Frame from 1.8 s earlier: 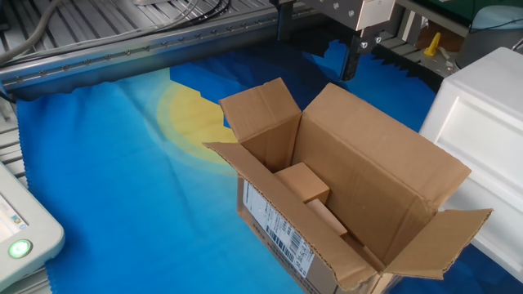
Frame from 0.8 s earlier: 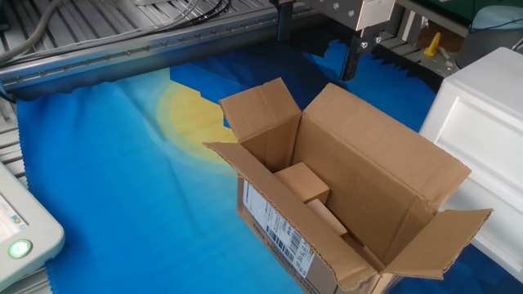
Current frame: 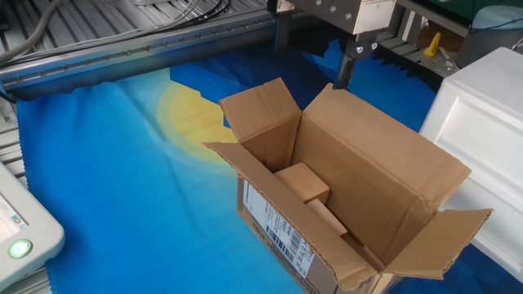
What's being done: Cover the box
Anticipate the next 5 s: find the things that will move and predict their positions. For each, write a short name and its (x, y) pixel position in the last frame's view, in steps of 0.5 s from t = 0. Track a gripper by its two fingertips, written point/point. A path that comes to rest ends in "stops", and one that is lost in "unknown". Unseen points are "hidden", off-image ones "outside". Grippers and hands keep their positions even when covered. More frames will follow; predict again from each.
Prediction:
black two-finger gripper: (280, 50)/(340, 89) (283, 54)/(336, 88) (290, 60)/(327, 84) (299, 67)/(317, 78) (303, 70)/(311, 74) (301, 67)/(309, 71) (300, 65)/(308, 68) (283, 63)/(291, 66) (262, 63)/(269, 67) (262, 76)/(269, 80) (269, 91)/(276, 94)

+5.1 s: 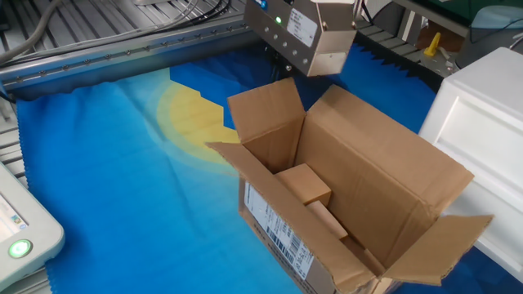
black two-finger gripper: (270, 93)/(278, 96) (270, 94)/(278, 97) (280, 105)/(288, 109) (298, 122)/(306, 125) (305, 129)/(313, 133) (310, 137)/(318, 141) (309, 135)/(317, 139) (309, 135)/(317, 139) (312, 134)/(320, 138) (332, 116)/(341, 120) (355, 94)/(366, 98)

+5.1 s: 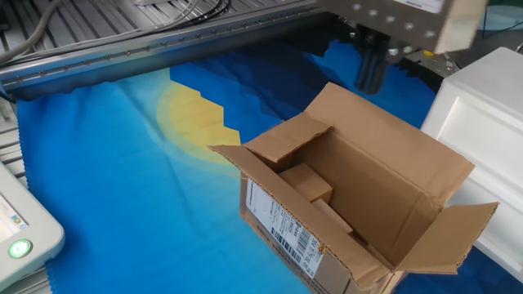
black two-finger gripper: (360, 90)/(371, 94) (360, 90)/(371, 94) (315, 81)/(324, 85) (310, 79)/(318, 83) (304, 77)/(313, 80) (328, 88)/(336, 92) (368, 107)/(378, 111) (409, 126)/(420, 131) (381, 113)/(392, 118) (347, 97)/(357, 101) (351, 94)/(360, 98)

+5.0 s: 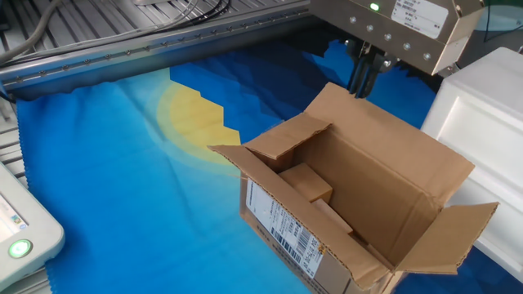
black two-finger gripper: (351, 94)/(360, 98) (347, 95)/(357, 99) (346, 98)/(356, 102) (343, 114)/(355, 119) (423, 179)/(437, 185) outside (476, 284)/(493, 292) (458, 271)/(475, 282) (413, 234)/(427, 244) (377, 220)/(390, 230) (364, 226)/(375, 234)

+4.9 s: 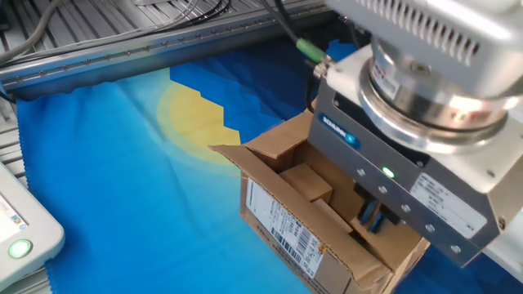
black two-finger gripper: (361, 224)/(373, 232) (371, 236)/(383, 245) (365, 255)/(377, 264) (355, 247)/(367, 257) (354, 240)/(365, 249) (365, 213)/(378, 222) (326, 209)/(341, 218) (264, 234)/(279, 244) (263, 240)/(278, 250) (308, 231)/(322, 240) (354, 221)/(366, 229)

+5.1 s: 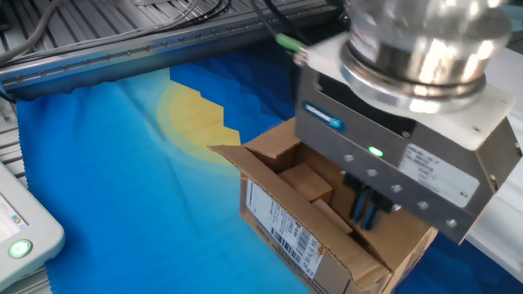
black two-finger gripper: (354, 221)/(366, 229) (370, 211)/(382, 218) (378, 212)/(390, 218) (380, 223)/(392, 229) (380, 227)/(393, 233) (378, 238)/(390, 245) (367, 250)/(378, 256) (364, 226)/(377, 234) (338, 162)/(351, 167) (281, 150)/(293, 155) (279, 136)/(291, 140)

